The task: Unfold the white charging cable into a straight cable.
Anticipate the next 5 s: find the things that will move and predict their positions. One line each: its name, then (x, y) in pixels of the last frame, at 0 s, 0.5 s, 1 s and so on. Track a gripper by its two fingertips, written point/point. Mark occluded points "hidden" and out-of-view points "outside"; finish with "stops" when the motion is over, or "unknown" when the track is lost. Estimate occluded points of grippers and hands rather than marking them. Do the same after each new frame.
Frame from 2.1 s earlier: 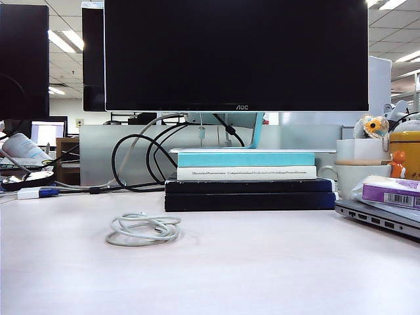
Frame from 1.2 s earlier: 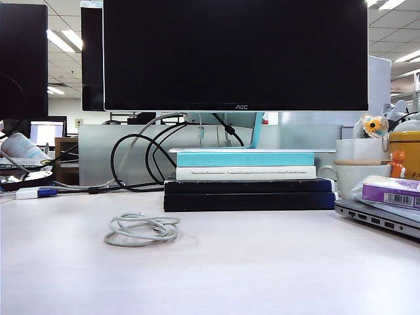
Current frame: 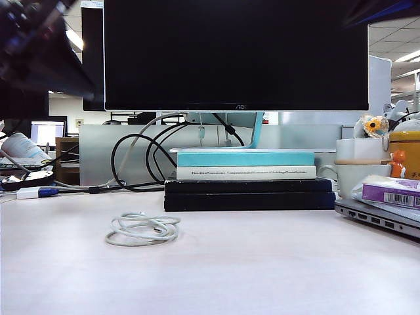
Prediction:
white charging cable: (143, 229) (143, 229) (143, 229) (143, 229) (143, 229) (143, 229) (146, 211) (154, 170) (172, 83) (210, 45) (245, 22)
left gripper: (91, 97)/(94, 93) (104, 159)/(113, 155) (111, 190)/(133, 181) (110, 212)/(133, 209) (112, 213)/(135, 210) (121, 228)/(138, 225) (134, 209)/(140, 206) (145, 162)/(150, 160) (162, 79)/(166, 75) (201, 43)/(204, 39) (232, 24)/(234, 19)
right gripper: (343, 23)/(345, 27) (312, 72)/(314, 77) (310, 96)/(312, 100) (310, 95)/(312, 99) (309, 93)/(311, 98) (309, 93)/(311, 98) (306, 91)/(313, 99) (301, 88)/(318, 101) (285, 35)/(293, 64) (276, 0)/(281, 22) (270, 0)/(276, 2)

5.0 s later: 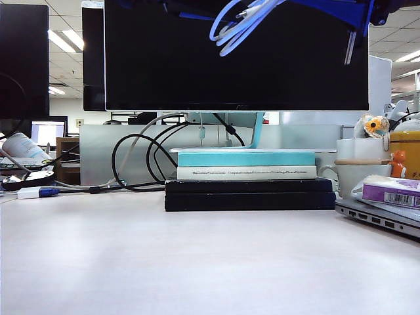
white charging cable: (248, 20) (251, 13) (254, 6) (253, 14) (260, 31) (267, 30) (275, 31) (249, 22) (224, 123) (199, 227) (215, 229)
left gripper: (234, 22)/(236, 18) (241, 14)/(243, 10) (248, 5)/(250, 2) (257, 17)/(259, 6) (267, 17)/(266, 2) (272, 8)/(270, 1) (268, 5)/(268, 0) (230, 0)/(232, 0) (236, 0)/(237, 0) (249, 0)/(249, 0) (267, 36)/(270, 32)
right gripper: (269, 0)/(276, 0) (270, 0)/(274, 0) (270, 0)/(273, 0) (271, 0)/(274, 0) (284, 0)/(286, 0) (291, 0)/(293, 0) (294, 0)/(296, 0) (279, 0)/(281, 0) outside outside outside

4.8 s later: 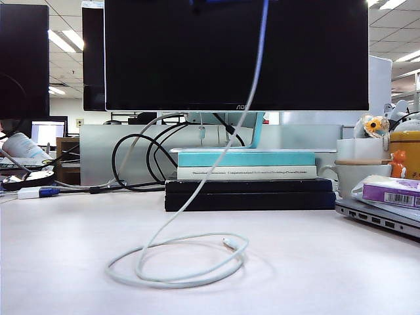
white charging cable: (194, 233) (246, 223) (243, 220) (215, 208) (188, 192) (168, 165) (164, 147) (161, 137) (163, 141) (166, 152) (171, 164)
left gripper: (269, 0)/(269, 0) (269, 80)/(278, 70) (288, 38)/(302, 25) (237, 54)/(252, 47) (194, 63)/(207, 63) (156, 57)/(168, 61) (110, 71)/(123, 77) (74, 82)/(87, 91) (63, 90)/(77, 103) (35, 93)/(50, 109) (16, 92)/(30, 110)

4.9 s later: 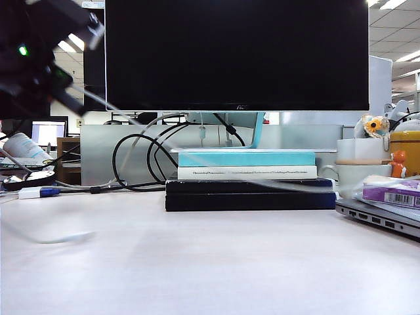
white charging cable: (169, 167) (175, 170) (177, 208) (177, 211) (171, 201) (159, 231) (157, 236) stops
left gripper: (20, 91)/(34, 110) (12, 109)/(24, 119) (29, 150)/(37, 148) (40, 147)/(53, 139) (46, 97)/(88, 77) (43, 93)/(82, 68) (0, 36)/(31, 16) outside outside outside outside

